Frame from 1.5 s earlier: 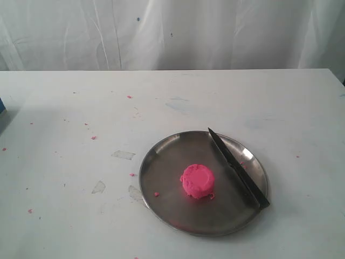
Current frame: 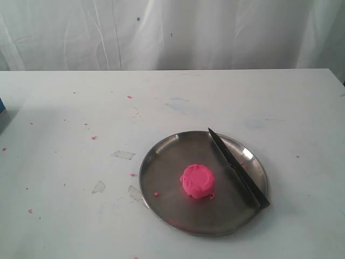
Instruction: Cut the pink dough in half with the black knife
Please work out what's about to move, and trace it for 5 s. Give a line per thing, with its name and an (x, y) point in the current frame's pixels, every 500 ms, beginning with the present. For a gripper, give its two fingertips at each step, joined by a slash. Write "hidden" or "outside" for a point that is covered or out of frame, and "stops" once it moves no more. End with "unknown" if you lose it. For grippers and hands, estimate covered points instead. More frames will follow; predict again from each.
robot's right gripper: outside outside outside outside outside (295, 184)/(295, 184) (246, 167)/(253, 166) (236, 178)/(248, 175) (236, 180)/(253, 175) (233, 171)/(252, 166) (234, 182)/(253, 177)

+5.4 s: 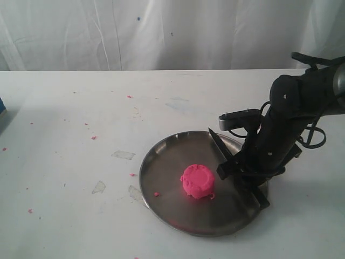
black knife: (239, 168) (237, 168) (240, 171) (244, 173) (247, 180) (249, 190) (250, 197) stops
robot's right gripper: (234, 189)/(253, 184) (237, 188)/(250, 184) (241, 189)/(251, 185) (250, 195)/(262, 192) (248, 197)/(259, 194) (252, 209)/(264, 206) (254, 221)/(267, 217) (250, 214)/(267, 209) (253, 178)/(268, 173) (284, 166)/(284, 166) (297, 185)/(297, 185)

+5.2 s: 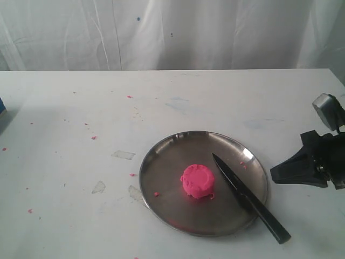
black knife: (250, 197) (250, 197) (250, 197) (249, 197) (248, 197) (250, 196) (255, 193) (245, 181) (227, 163) (223, 136) (226, 105)
robot's right gripper: (270, 176)/(270, 176) (264, 204)/(272, 210) (264, 215)/(276, 222) (263, 226)/(276, 234) (258, 232)/(270, 240) (255, 223)/(267, 232) (256, 226)/(263, 231) (248, 212)/(254, 217) (227, 192)/(232, 197) (219, 173)/(225, 177) (225, 139)/(231, 143)

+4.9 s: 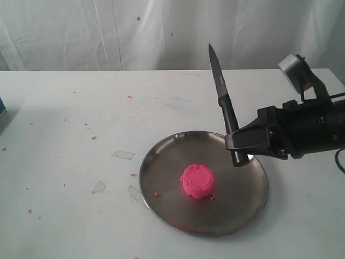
black knife: (226, 106) (226, 100) (228, 99) (228, 115) (228, 147) (237, 148) (229, 156) (223, 183) (225, 182) (220, 182) (216, 175)
robot's left gripper: outside outside outside (26, 59)/(27, 59) (137, 145)/(138, 147) (171, 139)/(172, 141) (179, 142)/(179, 144) (180, 143)/(181, 145) (181, 146)/(182, 147) (189, 119)/(190, 120) (171, 136)/(172, 137)
robot's right gripper: (224, 142)/(230, 146) (225, 139)/(231, 142) (227, 138)/(232, 141) (228, 140)/(234, 142) (256, 196)/(265, 193) (255, 177)/(263, 172) (244, 183)/(253, 180) (241, 209)/(249, 205) (242, 208)/(251, 203) (241, 210)/(249, 205) (236, 199)/(243, 192)

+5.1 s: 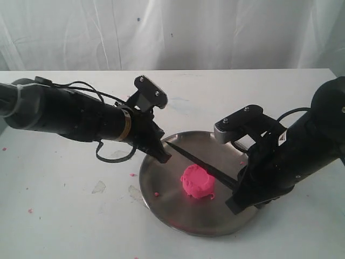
black knife: (216, 173) (216, 173) (216, 177) (218, 182) (217, 183) (216, 186) (217, 187) (218, 189) stops
robot's left gripper: (161, 135)/(163, 136) (172, 131)/(174, 133) (93, 82)/(94, 84) (164, 135)/(165, 137) (171, 135)/(172, 136) (177, 143)/(179, 144) (180, 134)/(181, 136) (180, 136)/(181, 138) (190, 135)/(191, 136) (190, 144)/(191, 145) (190, 145)/(191, 146)
robot's right gripper: (236, 198)/(243, 192) (236, 199)/(243, 192) (236, 201)/(243, 195) (245, 208)/(252, 201) (242, 215)/(249, 209) (239, 221)/(247, 215) (240, 221)/(248, 215) (242, 226)/(250, 220) stops

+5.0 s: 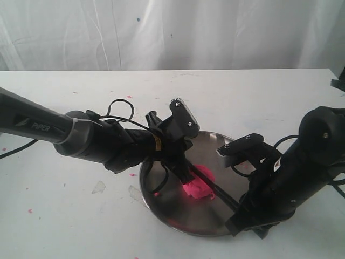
black knife: (219, 190) (219, 190) (219, 190) (217, 193) (217, 193) (217, 194) (217, 195) (218, 195) (218, 196) (219, 198) (222, 200)
robot's left gripper: (190, 145)/(191, 146) (188, 147)/(189, 148) (188, 147)/(189, 148) (188, 147)/(189, 148) (188, 148)/(189, 149) (187, 148)/(188, 149) (186, 150)/(188, 151) stops
robot's right gripper: (241, 227)/(249, 221) (241, 226)/(249, 221) (242, 226)/(250, 220) (242, 232)/(250, 226) (242, 231)/(250, 226) (241, 231)/(249, 225) (241, 233)/(249, 227) (241, 232)/(249, 226) (242, 234)/(249, 228) (242, 234)/(250, 228) (246, 249)/(253, 244)

